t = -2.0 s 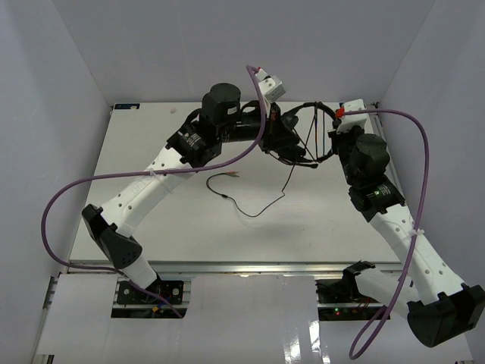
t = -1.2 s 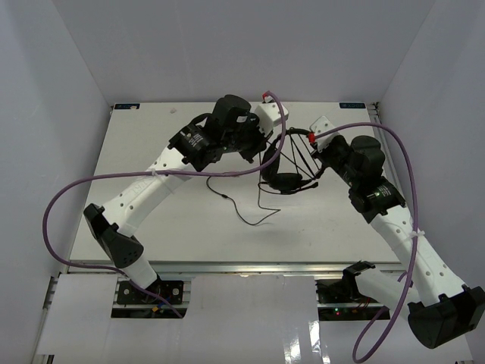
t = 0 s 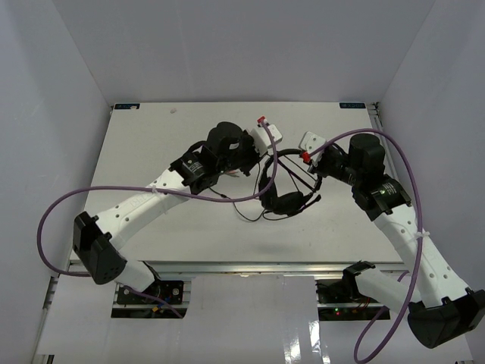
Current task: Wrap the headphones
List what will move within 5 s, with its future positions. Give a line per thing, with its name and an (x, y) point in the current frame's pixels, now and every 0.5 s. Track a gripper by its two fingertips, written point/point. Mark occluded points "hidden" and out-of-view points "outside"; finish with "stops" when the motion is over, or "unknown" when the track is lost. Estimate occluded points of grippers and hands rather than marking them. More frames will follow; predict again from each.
black headphones with cable: (289, 185) (289, 196) (289, 205) (289, 191) (289, 174) (290, 151) (292, 133) (297, 120) (305, 102) (305, 122) (304, 139)
robot's left gripper: (260, 152)/(260, 152) (258, 156)/(260, 159) (252, 152)/(258, 159) (267, 157)/(272, 167) (284, 178)/(287, 186) (290, 202)/(291, 203) (303, 217)/(303, 218) (312, 224)/(312, 226) (319, 234)/(320, 235) (325, 241)/(325, 242) (328, 214)/(329, 215)
robot's right gripper: (301, 153)/(302, 151) (293, 162)/(294, 160) (287, 169)/(287, 167) (288, 160)/(289, 158) (294, 143)/(295, 141) (305, 122)/(306, 120) (316, 115)/(318, 115) (328, 108)/(330, 108) (340, 95)/(342, 95) (345, 105)/(347, 106) (337, 131)/(339, 131)

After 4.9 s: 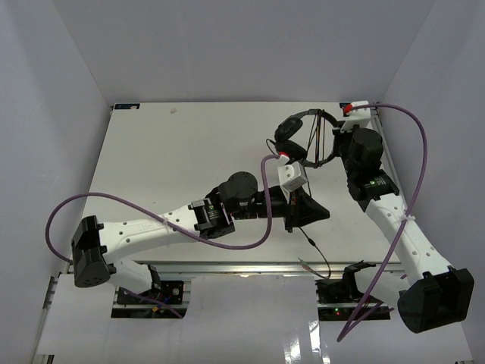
black headphones with cable: (305, 140) (300, 128) (296, 131) (295, 148) (292, 152) (289, 161) (282, 171) (278, 181) (276, 183) (274, 185) (274, 195)
robot's left gripper: (329, 214)/(330, 215) (323, 243)/(324, 244) (334, 259)/(334, 260) (321, 232)/(321, 233) (312, 214)/(313, 215) (317, 183)/(317, 184) (280, 157)/(280, 158) (256, 140)/(257, 141) (266, 133)/(266, 134) (267, 123)/(268, 124) (251, 133)/(252, 134)
robot's right gripper: (338, 131)/(340, 130) (332, 119)/(335, 119) (328, 121)/(330, 121) (323, 135)/(326, 135) (319, 137)/(321, 136) (318, 146)/(320, 145) (307, 153)/(308, 152) (301, 159)/(303, 158) (301, 155)/(303, 154) (294, 155)/(295, 154) (287, 167)/(288, 166)

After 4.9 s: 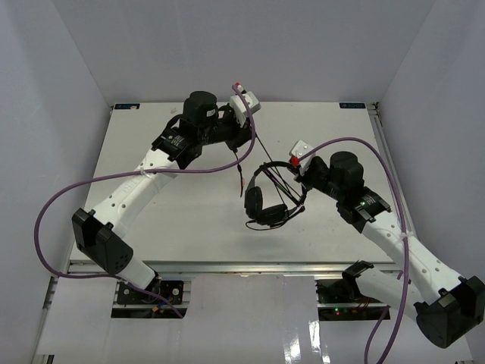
black headphones with cable: (274, 196) (274, 194) (274, 185) (276, 165) (275, 154) (277, 142) (285, 128) (292, 122) (299, 123) (302, 136) (295, 135)
robot's left gripper: (254, 132)/(255, 133) (237, 146)/(239, 148) (239, 157)/(244, 162) (273, 172)/(277, 179) (279, 183)/(284, 190) (285, 188)/(287, 190) (287, 206)/(288, 207) (301, 207)/(302, 208) (317, 215)/(318, 216) (328, 222)/(328, 223) (298, 233)/(299, 235)
robot's right gripper: (288, 167)/(289, 165) (285, 162)/(286, 160) (281, 151)/(282, 149) (286, 135)/(288, 134) (289, 129)/(290, 127) (296, 120)/(297, 119) (306, 116)/(308, 115) (329, 114)/(332, 114) (335, 119)/(337, 120) (334, 130)/(337, 130) (327, 127)/(329, 127)

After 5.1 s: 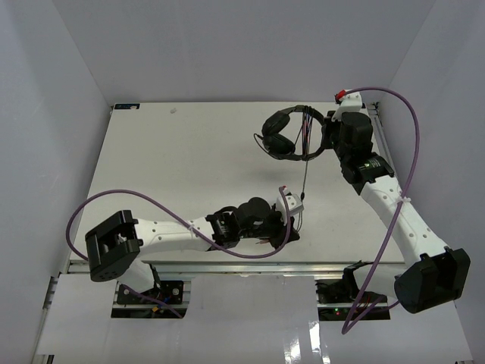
black headphones with cable: (293, 134) (294, 134) (296, 140) (296, 150) (291, 161) (285, 172) (279, 182) (276, 190) (275, 196) (274, 201) (259, 172)
robot's left gripper: (298, 236)/(299, 237) (293, 236)/(294, 237) (297, 223)/(298, 225) (304, 205)/(305, 207) (307, 169)/(307, 170) (287, 160)/(287, 162) (269, 152)/(270, 153) (257, 158)/(258, 159) (236, 151)/(245, 163) (224, 159)/(237, 173) (192, 169)/(213, 186)
robot's right gripper: (324, 127)/(327, 127) (326, 127)/(328, 127) (332, 135)/(334, 135) (328, 141)/(330, 141) (322, 147)/(324, 146) (315, 153)/(317, 152) (297, 159)/(298, 157) (291, 164)/(292, 162) (286, 171)/(287, 170) (284, 175)/(285, 173) (280, 158)/(281, 157)

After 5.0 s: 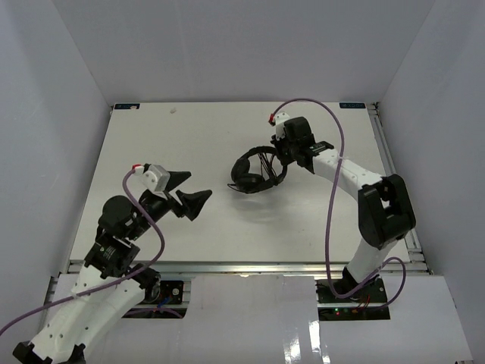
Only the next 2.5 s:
robot's left gripper: (190, 172)/(212, 188) (183, 191)/(204, 204) (183, 193)/(204, 206) (183, 194)/(204, 207) (184, 194)/(205, 205) (184, 195)/(204, 202)
robot's right gripper: (278, 156)/(280, 155) (273, 159)/(275, 158) (268, 167)/(284, 158) (275, 162)/(295, 152) (279, 152)/(300, 140) (310, 157)/(337, 148)

